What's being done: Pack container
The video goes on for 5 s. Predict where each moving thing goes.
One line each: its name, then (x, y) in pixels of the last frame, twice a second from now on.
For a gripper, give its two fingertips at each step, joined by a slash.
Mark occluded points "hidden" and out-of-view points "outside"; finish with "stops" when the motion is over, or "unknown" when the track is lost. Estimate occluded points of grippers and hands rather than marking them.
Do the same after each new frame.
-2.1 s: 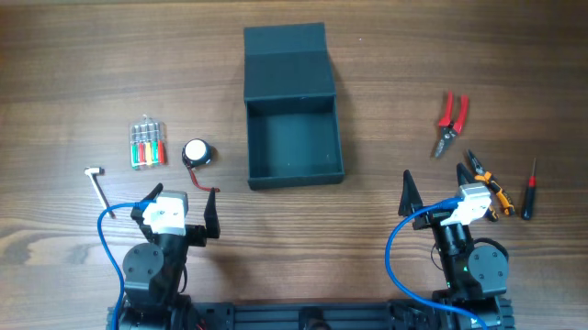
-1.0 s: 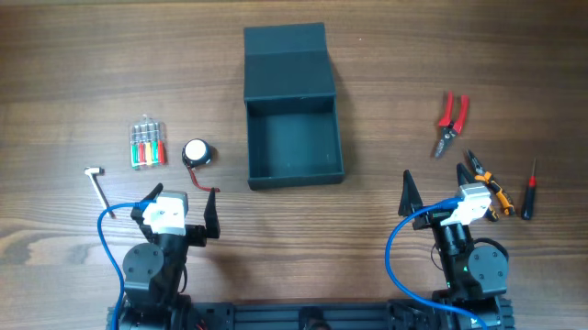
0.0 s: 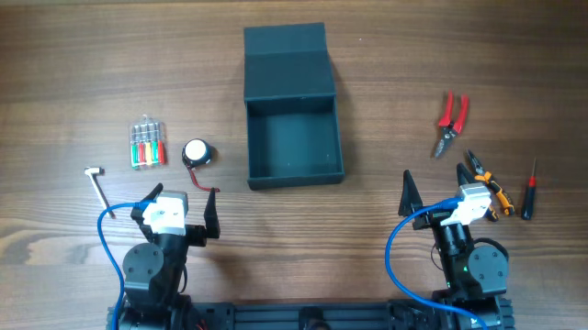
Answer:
robot's left gripper: (162, 185)/(212, 190) (162, 185)/(212, 190) (162, 185)/(212, 190) (162, 185)/(212, 190) (165, 185)/(213, 187) (163, 153)/(212, 149) (175, 155)/(221, 149) stops
robot's right gripper: (408, 173)/(456, 166) (408, 173)/(456, 166) (408, 173)/(456, 166) (408, 173)/(456, 166) (407, 173)/(452, 167) (416, 150)/(467, 147) (428, 99)/(483, 107) (443, 93)/(491, 105) (428, 97)/(471, 106) (423, 95)/(464, 104) (422, 101)/(462, 108)

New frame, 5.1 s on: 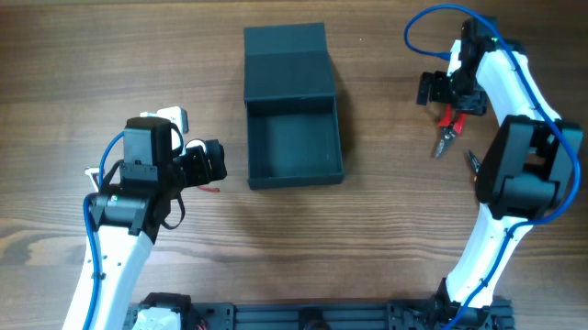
red-handled snips: (451, 124) (451, 123) (447, 124) (438, 120) (434, 107) (409, 107) (354, 125) (299, 142) (288, 147) stops
robot's right gripper: (420, 103)/(460, 110) (421, 108)/(453, 113) (430, 111)/(443, 113) (434, 113)/(436, 114) (431, 115)/(434, 115) (347, 80)/(350, 78) (287, 136)/(287, 134) (277, 148)/(278, 145) (274, 158)/(276, 133) (295, 89)/(332, 55) (484, 87)/(541, 103)

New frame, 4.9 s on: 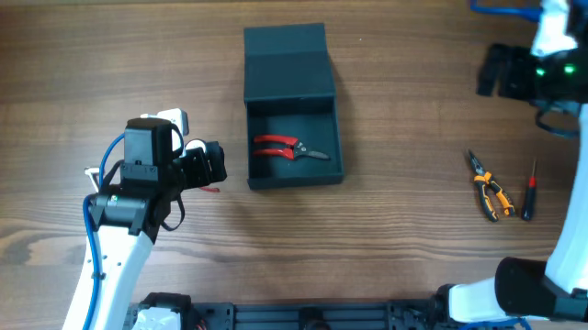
robot's right gripper: (482, 79)/(542, 92) (470, 158)/(527, 171) (487, 182)/(537, 196) (480, 182)/(523, 185) (478, 188)/(517, 178) (475, 191)/(510, 181) (474, 193)/(507, 183) (473, 194)/(505, 183) (476, 192)/(500, 186) (480, 188)/(496, 185) (480, 188)/(496, 184)

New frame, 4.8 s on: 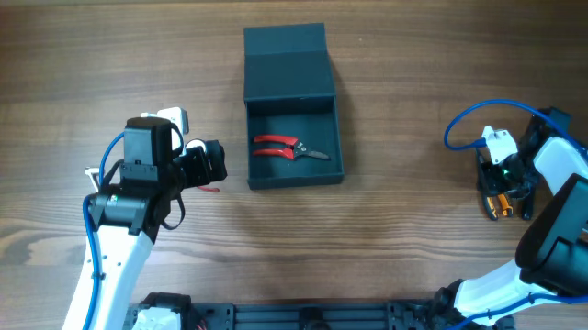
orange and black pliers: (492, 188) (494, 188) (483, 139) (376, 126) (307, 130) (302, 155) (304, 160) stops
robot's right gripper: (480, 188)/(496, 184) (481, 186)/(497, 184) (471, 132)/(488, 131) (343, 83)/(356, 68) (298, 136)/(297, 118) (302, 162)/(300, 145) (300, 168)/(299, 143) (287, 132)/(301, 101) (511, 35)/(568, 52) outside (524, 172)/(562, 200)

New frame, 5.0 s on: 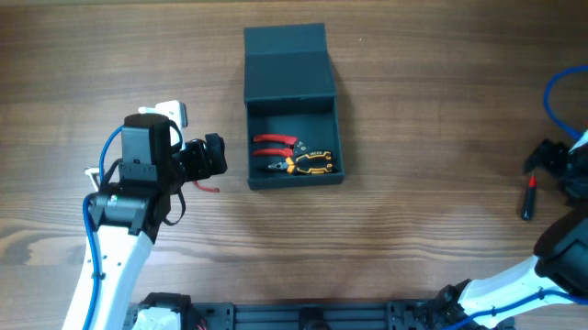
red and black screwdriver: (530, 192) (530, 192) (530, 192) (530, 192) (529, 192) (526, 192) (519, 188) (511, 180) (448, 167) (372, 153) (309, 145)
robot's right gripper: (524, 172)/(562, 200) (502, 185)/(538, 206) (502, 193)/(538, 210) (502, 195)/(538, 208) (506, 194)/(532, 202) (512, 196)/(525, 199) (515, 196)/(521, 198) (506, 193)/(512, 195) (460, 96)/(466, 94) (321, 126)/(320, 119) (305, 150)/(304, 145)

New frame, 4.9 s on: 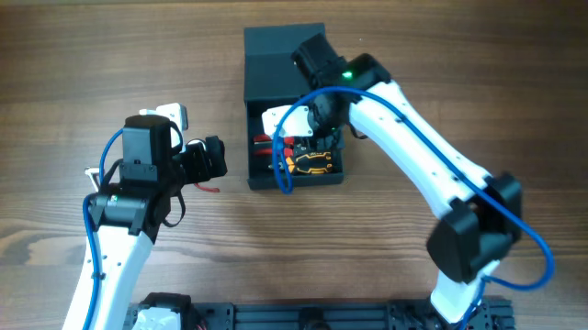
red and black screwdriver: (311, 142) (302, 157) (294, 170) stops
robot's left gripper: (176, 154)/(221, 147) (176, 154)/(221, 147) (176, 154)/(221, 148) (117, 133)/(174, 120) (151, 126)/(197, 120) (175, 123)/(217, 120) (181, 151)/(221, 149) (182, 157)/(222, 154) (178, 158)/(218, 155) (175, 160)/(216, 157) (177, 160)/(210, 158)
robot's right gripper: (306, 145)/(304, 139) (303, 163)/(300, 145) (298, 159)/(299, 127) (389, 29)/outside (448, 22)/(507, 9) (448, 23)/(507, 10) (445, 29)/(502, 16) (444, 33)/(501, 21) stops

